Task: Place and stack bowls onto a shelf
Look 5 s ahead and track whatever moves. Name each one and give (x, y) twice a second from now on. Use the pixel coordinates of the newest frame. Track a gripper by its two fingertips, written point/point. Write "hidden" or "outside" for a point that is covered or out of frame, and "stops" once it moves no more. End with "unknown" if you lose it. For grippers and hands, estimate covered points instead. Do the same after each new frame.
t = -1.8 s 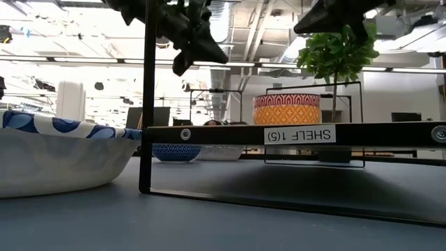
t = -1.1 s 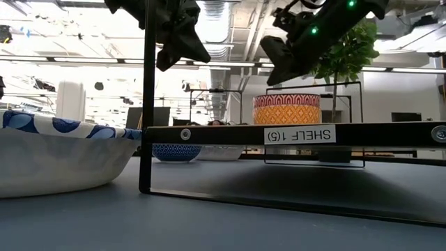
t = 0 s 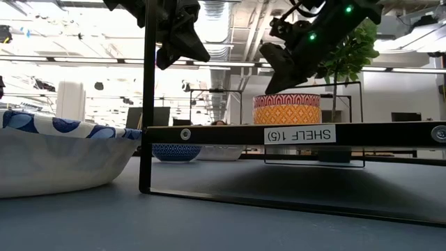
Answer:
robot's left gripper: (209, 59)/(209, 59) (210, 59)/(210, 59) (210, 60)/(210, 60) (210, 59)/(210, 59) (210, 60)/(210, 60) (210, 60)/(210, 60) (210, 60)/(210, 60) (210, 60)/(210, 60) (210, 60)/(210, 60) (210, 60)/(210, 60) (201, 70)/(201, 70)
robot's right gripper: (268, 94)/(268, 94) (260, 88)/(260, 88) (268, 98)/(268, 98) (268, 102)/(269, 102) (263, 91)/(263, 91) (291, 69)/(291, 69) (295, 80)/(296, 80) stops

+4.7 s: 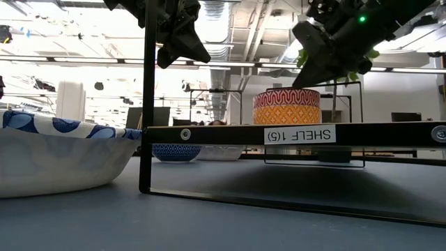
blue patterned bowl: (176, 146) (176, 146) (176, 146) (176, 146) (176, 146) (176, 146) (173, 134) (181, 81) (191, 58) (202, 43) (215, 32)
robot's left gripper: (210, 60)/(210, 60) (189, 83)/(190, 83) (167, 103)/(174, 100) (166, 121)/(174, 118) (166, 142)/(173, 142) (162, 147)/(162, 147) (162, 134)/(162, 134) (171, 90)/(171, 90) (179, 60)/(179, 60) (194, 49)/(194, 49) (202, 62)/(202, 62)
robot's right gripper: (296, 85)/(296, 85) (287, 68)/(288, 68) (275, 13)/(277, 13) (296, 19)/(299, 20) (298, 23)/(300, 24) (298, 22)/(301, 23) (295, 31)/(299, 33) (293, 59)/(298, 61) (265, 23)/(269, 28) (257, 4)/(266, 18) (299, 14)/(312, 27)

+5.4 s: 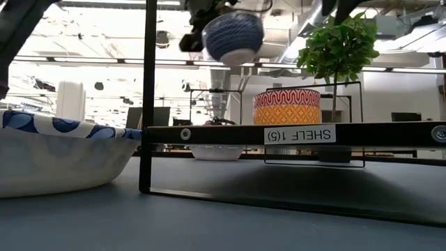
blue patterned bowl: (233, 37) (261, 46) (269, 51) (276, 56) (278, 60) (279, 63) (280, 67) (280, 67) (280, 68) (281, 75) (281, 80)
robot's left gripper: (223, 55)/(223, 55) (242, 63)/(243, 62) (247, 62)/(248, 61) (256, 65)/(256, 64) (255, 78)/(256, 78) (255, 80)/(255, 80) (255, 80)/(255, 80) (255, 80)/(255, 80) (256, 79)/(256, 78) (260, 88)/(260, 88) (254, 90)/(254, 90)
robot's right gripper: (330, 18)/(342, 27) outside/(376, 7) (393, 24)/(404, 33) (406, 25)/(415, 34) (404, 24)/(413, 33) (403, 23)/(412, 33) (346, 24)/(358, 32) (313, 31)/(325, 40) (319, 63)/(330, 68) (313, 35)/(323, 44) (316, 53)/(327, 60)

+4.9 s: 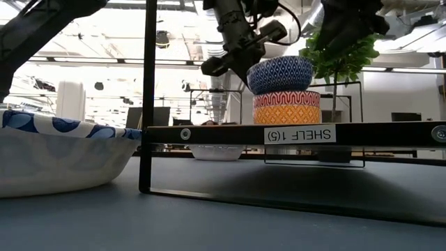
blue patterned bowl: (281, 79) (281, 85) (285, 82) (284, 82) (283, 83) (283, 86) (283, 92) (283, 95) stops
robot's left gripper: (255, 90)/(255, 89) (256, 96)/(256, 96) (259, 94)/(260, 93) (259, 94)/(260, 93) (258, 94)/(259, 94) (257, 95)/(259, 94) (257, 95)/(260, 94) (257, 95)/(260, 94) (257, 90)/(266, 85) (252, 93)/(263, 88) (247, 88)/(253, 85)
robot's right gripper: (318, 51)/(329, 58) (314, 52)/(325, 59) (308, 54)/(319, 62) (320, 84)/(332, 90) (319, 90)/(331, 97) stops

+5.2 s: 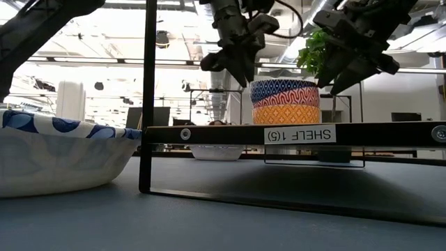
robot's left gripper: (248, 84)/(252, 82) (265, 68)/(265, 68) (267, 71)/(268, 71) (277, 83)/(277, 83) (273, 42)/(273, 42) (259, 60)/(259, 60) (256, 71)/(256, 71) (259, 79)/(259, 79) (259, 79)/(259, 79) (259, 78)/(259, 78) (258, 82)/(258, 82)
robot's right gripper: (319, 86)/(332, 94) (318, 86)/(331, 94) (318, 86)/(332, 94) (320, 86)/(333, 94) (321, 86)/(334, 94) (317, 85)/(331, 93) (315, 86)/(329, 95) (316, 91)/(330, 99) (315, 93)/(330, 101) (318, 76)/(333, 85) (311, 67)/(325, 75)

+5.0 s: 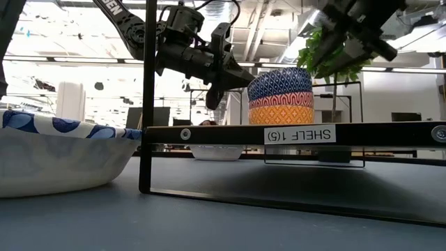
robot's left gripper: (258, 82)/(258, 82) (258, 82)/(258, 82) (266, 64)/(266, 64) (266, 67)/(266, 67) (265, 68)/(265, 68) (265, 70)/(265, 70) (265, 74)/(265, 74) (265, 71)/(265, 71) stops
robot's right gripper: (311, 67)/(325, 75) (310, 78)/(324, 86) (306, 75)/(320, 82) (320, 88)/(335, 94) (312, 89)/(327, 96) (309, 91)/(324, 97) (307, 98)/(322, 104) (307, 87)/(321, 94) (296, 77)/(309, 84) (298, 83)/(312, 89) (295, 90)/(308, 96)

